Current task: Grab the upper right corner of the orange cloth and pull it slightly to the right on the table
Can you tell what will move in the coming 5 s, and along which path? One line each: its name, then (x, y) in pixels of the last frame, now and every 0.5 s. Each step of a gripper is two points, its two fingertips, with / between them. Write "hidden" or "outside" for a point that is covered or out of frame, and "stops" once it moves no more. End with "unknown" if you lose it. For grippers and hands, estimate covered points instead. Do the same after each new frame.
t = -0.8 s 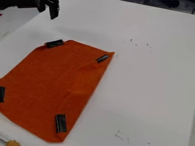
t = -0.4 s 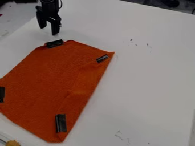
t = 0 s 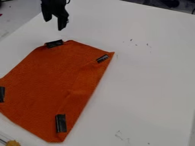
orange cloth with black tape: (52, 86) (52, 86) (52, 86) (52, 86) (52, 86) (52, 86) (52, 86) (52, 86) (52, 85) (54, 84) (61, 82)
black robot gripper: (47, 21)/(60, 30) (67, 21)/(84, 30) (84, 38)/(102, 45) (79, 50)/(97, 56) (83, 56)/(96, 60) (87, 62)/(94, 63) (85, 63)/(97, 65) (83, 63)/(98, 66) (89, 61)/(96, 64) (98, 59)/(102, 60) (117, 62)/(122, 64)

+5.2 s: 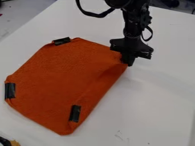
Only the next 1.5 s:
black robot gripper: (125, 64)/(130, 66) (128, 68)/(133, 69) (129, 69)/(142, 74) (132, 73)/(153, 79)

